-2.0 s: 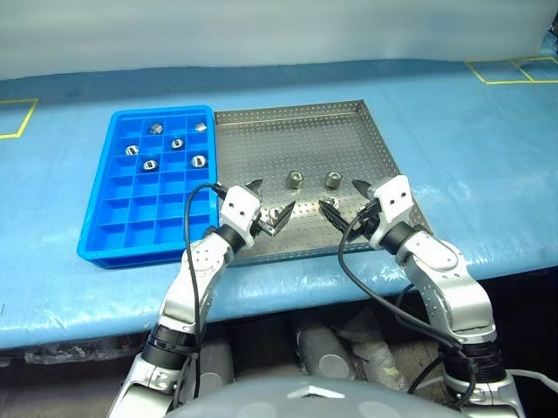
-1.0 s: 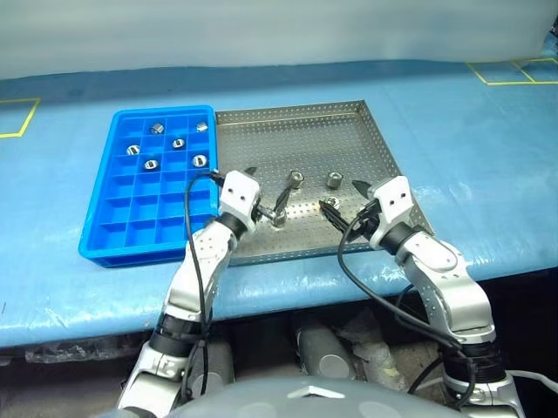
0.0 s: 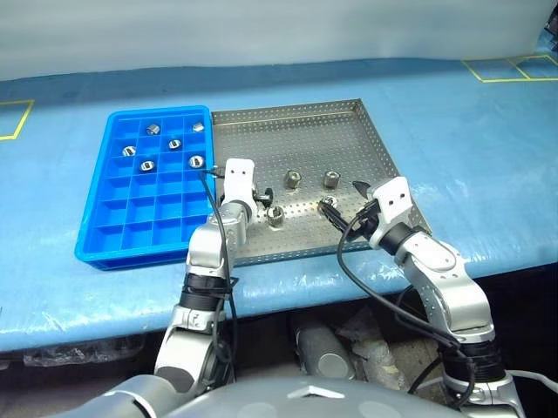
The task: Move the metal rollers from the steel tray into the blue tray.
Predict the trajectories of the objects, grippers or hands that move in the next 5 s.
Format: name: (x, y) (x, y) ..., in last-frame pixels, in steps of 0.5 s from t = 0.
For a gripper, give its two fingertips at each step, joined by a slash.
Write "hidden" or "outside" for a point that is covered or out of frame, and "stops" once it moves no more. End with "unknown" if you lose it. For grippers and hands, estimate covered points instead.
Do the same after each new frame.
metal roller: (251, 192) (248, 169) hidden hidden hidden (146, 173) (123, 185) (122, 185) (125, 183) (142, 176) (172, 164)
metal roller: (275, 216) (276, 216) (299, 218) (306, 219) (301, 218) (294, 217) (276, 215) (277, 215) (266, 196) (254, 176) hidden
metal roller: (292, 179) (293, 179) (322, 182) (330, 183) (323, 182) (314, 181) (294, 178) (294, 178) (296, 178) (300, 179) hidden
metal roller: (328, 206) (329, 206) hidden (365, 216) (357, 214) (345, 212) (329, 204) (328, 204) (330, 204) (334, 206) hidden
metal roller: (331, 179) (331, 179) (360, 187) (368, 190) (362, 188) (352, 185) (332, 179) (332, 179) (335, 179) (349, 183) (376, 193)
metal roller: hidden hidden (407, 221) (411, 223) (405, 220) (397, 215) hidden hidden hidden hidden (420, 227)
left gripper: (236, 185)/(269, 189) (239, 168)/(260, 169) (169, 162)/(189, 158) (148, 157)/(167, 154) (166, 146)/(197, 146) (199, 125)/(243, 131) (262, 189)/(294, 198) (266, 202)/(292, 212) (258, 190)/(276, 198) (216, 180)/(235, 182) (145, 200)/(166, 198)
right gripper: (318, 202)/(352, 181) (318, 202)/(352, 181) (286, 203)/(314, 180) (280, 206)/(305, 181) (288, 207)/(315, 184) (299, 206)/(329, 185) (323, 205)/(357, 188) (323, 206)/(357, 189) (319, 206)/(352, 188) (303, 205)/(332, 185) (277, 205)/(301, 181)

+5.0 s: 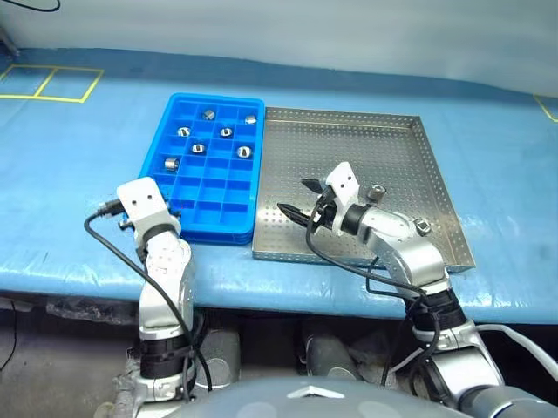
metal roller: (172, 164) (181, 161) (183, 161) (164, 168) (142, 177) (120, 186) (99, 199) (79, 212) (73, 216) (78, 212) (89, 205)
metal roller: hidden hidden hidden hidden hidden (109, 245) (91, 261) (74, 276) (69, 281) (73, 277) (82, 267)
metal roller: hidden hidden hidden hidden hidden (328, 205) (315, 202) (302, 201) (298, 200) (301, 201) (309, 202)
metal roller: (376, 193) (385, 196) (385, 197) (369, 191) (351, 185) (333, 179) (316, 174) (298, 171) (294, 172) (301, 170) (310, 171)
metal roller: (420, 227) (426, 233) (427, 233) (411, 224) (392, 213) (373, 202) (358, 197) (343, 192) (338, 191) (343, 192) (352, 195)
left gripper: (145, 200)/(166, 198) (146, 199)/(167, 198) (159, 192)/(183, 189) (189, 187)/(220, 187) (234, 180)/(265, 186) (280, 173)/(310, 185) (275, 174)/(304, 182) (268, 174)/(291, 181) (259, 173)/(279, 178) (240, 168)/(259, 170) (207, 163)/(227, 162)
right gripper: (277, 205)/(301, 181) (273, 207)/(296, 183) (274, 207)/(297, 184) (291, 204)/(318, 186) (312, 200)/(342, 187) (332, 195)/(367, 188) (339, 195)/(376, 188) (347, 196)/(386, 190) (348, 197)/(387, 190) (343, 201)/(381, 192) (336, 203)/(372, 192)

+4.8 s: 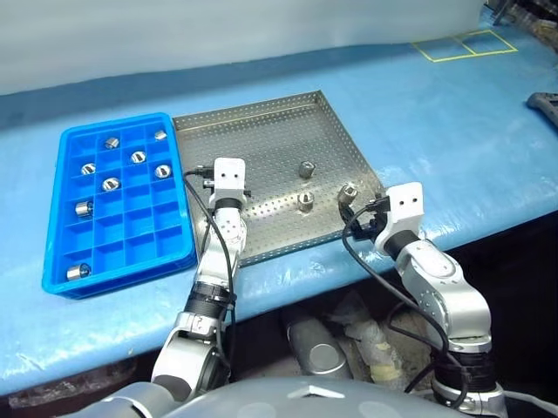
metal roller: (84, 208) (97, 200) (117, 188) (129, 181) (129, 183) (128, 184) hidden (130, 183) (129, 183) (124, 186) (124, 186)
metal roller: (78, 272) (88, 261) (105, 247) (115, 239) (115, 239) (114, 240) (115, 240) (116, 239) (115, 240) (111, 243) (111, 243)
metal roller: hidden hidden (169, 165) (157, 165) hidden hidden hidden hidden (232, 165) (255, 172) (259, 172)
metal roller: (305, 201) (315, 203) (332, 207) (342, 210) (342, 210) (342, 210) (344, 210) (345, 211) hidden hidden hidden
metal roller: (306, 169) (316, 173) (333, 179) (342, 181) (341, 179) (342, 179) (345, 182) (346, 180) hidden (334, 178) (337, 177)
metal roller: (347, 193) (358, 197) hidden hidden hidden hidden hidden hidden hidden (379, 205) (380, 205)
left gripper: (220, 165)/(240, 165) (187, 161)/(208, 158) (156, 165)/(176, 157) (145, 171)/(165, 162) (139, 176)/(161, 167) (150, 162)/(181, 155) (148, 157)/(186, 145) (138, 167)/(176, 152) (192, 146)/(228, 139) (261, 138)/(286, 139) (268, 137)/(291, 138)
right gripper: (339, 204)/(376, 193) (331, 201)/(366, 191) (322, 199)/(357, 188) (319, 199)/(353, 187) (319, 200)/(354, 188) (320, 199)/(355, 187) (322, 197)/(357, 185) (320, 197)/(355, 185) (301, 171)/(322, 167) (283, 163)/(293, 162) (281, 161)/(290, 159)

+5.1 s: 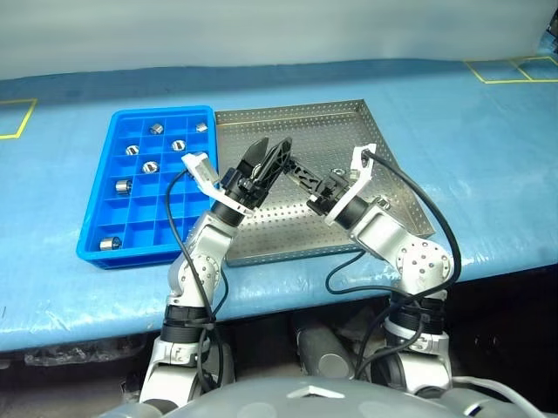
metal roller: (124, 186) (123, 186) (123, 186) (128, 184) (165, 170) (202, 157) hidden (276, 147) (275, 147) (262, 148) (169, 170)
metal roller: (111, 243) (110, 244) (110, 243) (114, 240) (146, 222) (179, 204) (222, 189) (240, 186) (242, 185) (230, 188) (149, 222)
metal roller: (258, 172) (260, 173) (266, 175) (259, 172) (245, 174) (230, 175) (241, 166) (266, 155) (280, 163) (270, 174) (187, 195)
metal roller: hidden hidden hidden hidden hidden (399, 237) (444, 272) (461, 287) (462, 288) (452, 278) (373, 229)
metal roller: (337, 177) (340, 179) hidden hidden hidden (411, 205) (467, 245) (487, 260) (485, 258) (471, 246) (385, 196)
metal roller: (380, 206) (379, 206) (378, 206) (383, 208) (416, 229) (449, 251) (497, 298) (514, 319) (515, 321) (505, 306) hidden
left gripper: (267, 137)/(290, 138) (269, 140)/(293, 140) (275, 142)/(299, 143) (263, 135)/(291, 133) (218, 170)/(253, 168) (172, 205)/(214, 202) (163, 209)/(205, 200) (165, 202)/(207, 194) (169, 197)/(212, 191) (191, 166)/(235, 169) (252, 154)/(291, 167)
right gripper: (281, 160)/(290, 158) (277, 172)/(287, 168) (265, 180)/(273, 172) (255, 174)/(264, 165) (236, 175)/(243, 166) (216, 177)/(222, 167) (229, 171)/(237, 159) (254, 159)/(264, 148) (268, 167)/(278, 154) (275, 158)/(298, 144) (336, 165)/(370, 157)

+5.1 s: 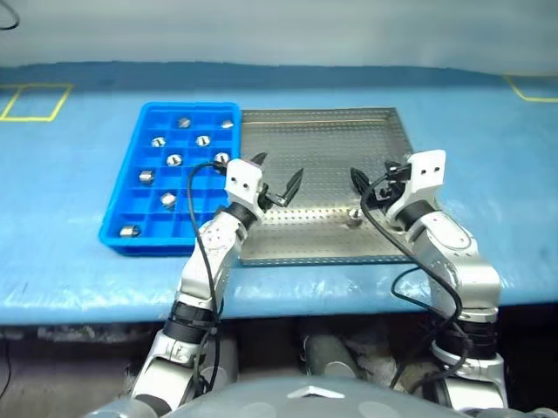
metal roller: (146, 176) (117, 191) (125, 187) (149, 177) (179, 164) (185, 162) (201, 158) (207, 157) (165, 169) (153, 173) (165, 170)
metal roller: (130, 231) (105, 248) (112, 244) (131, 230) (155, 215) (160, 212) (179, 204) (183, 203) (146, 221) (135, 227) (147, 222)
metal roller: (167, 199) (140, 212) (148, 208) (169, 199) (196, 189) (201, 186) (216, 182) (222, 182) (185, 193) (174, 197) (186, 194)
metal roller: (354, 217) (330, 207) (340, 206) (307, 185) (271, 162) (250, 161) (251, 162) (249, 169) (209, 177) (198, 180) (195, 180)
metal roller: (364, 185) (333, 177) (339, 177) (361, 184) (389, 194) (396, 198) (413, 207) (420, 211) (378, 189) (363, 185) (337, 180)
metal roller: hidden hidden (381, 205) (401, 219) (427, 235) (432, 239) (448, 252) (460, 263) hidden hidden hidden
left gripper: (266, 152)/(303, 168) (261, 163)/(296, 177) (253, 164)/(289, 176) (230, 174)/(267, 183) (206, 185)/(244, 190) (197, 190)/(237, 194) (172, 195)/(215, 193) (183, 188)/(225, 189) (228, 170)/(267, 179) (235, 167)/(274, 178) (225, 173)/(263, 182)
right gripper: (351, 168)/(387, 161) (320, 197)/(354, 188) (326, 209)/(345, 196) (294, 189)/(310, 176) (257, 166)/(271, 153) (237, 165)/(251, 151) (236, 165)/(252, 150) (251, 165)/(276, 150) (338, 157)/(369, 154) (351, 175)/(376, 170) (325, 182)/(345, 172)

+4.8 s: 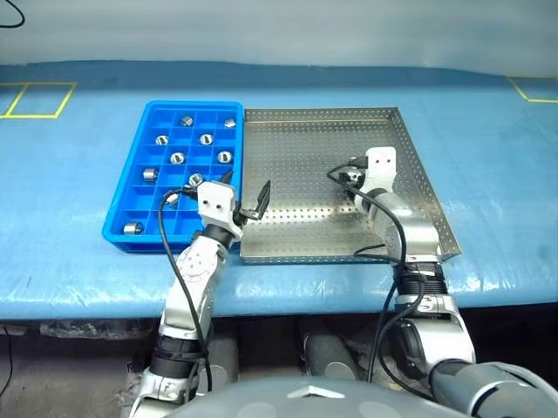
metal roller: (150, 174) (189, 164) (228, 155) (255, 149) (260, 149) (224, 152) (154, 175) (155, 174) (175, 165) (195, 159) (204, 157)
metal roller: (133, 228) (167, 213) (201, 199) (225, 189) (230, 188) (198, 196) (136, 227) (137, 226) (155, 216) (172, 207) (180, 203)
metal roller: (172, 198) (206, 189) (241, 181) (265, 176) (270, 176) hidden (160, 202) (175, 196) (193, 189) (210, 184) (219, 181)
metal roller: (195, 180) hidden hidden hidden (296, 169) (263, 168) (199, 180) (200, 179) (218, 174) (236, 171) (244, 170)
metal roller: (352, 178) (314, 184) (276, 191) (261, 195) (277, 203) hidden (182, 231) hidden hidden (231, 213) (233, 213)
metal roller: hidden hidden hidden (496, 297) (501, 302) hidden (398, 212) (361, 198) (315, 181) (283, 174) (273, 176)
left gripper: (232, 171)/(269, 180) (214, 177)/(254, 185) (196, 184)/(239, 189) (190, 186)/(233, 191) (198, 180)/(241, 187) (240, 166)/(279, 183) (269, 166)/(306, 187) (253, 174)/(291, 191) (227, 182)/(267, 195) (213, 190)/(254, 201) (212, 193)/(252, 204)
right gripper: (341, 179)/(362, 170) (302, 188)/(321, 175) (262, 197)/(279, 181) (247, 203)/(263, 184) (262, 205)/(279, 182) (311, 190)/(335, 175) (366, 200)/(395, 189) (341, 193)/(365, 183) (296, 180)/(313, 171) (265, 175)/(278, 164) (256, 177)/(269, 166)

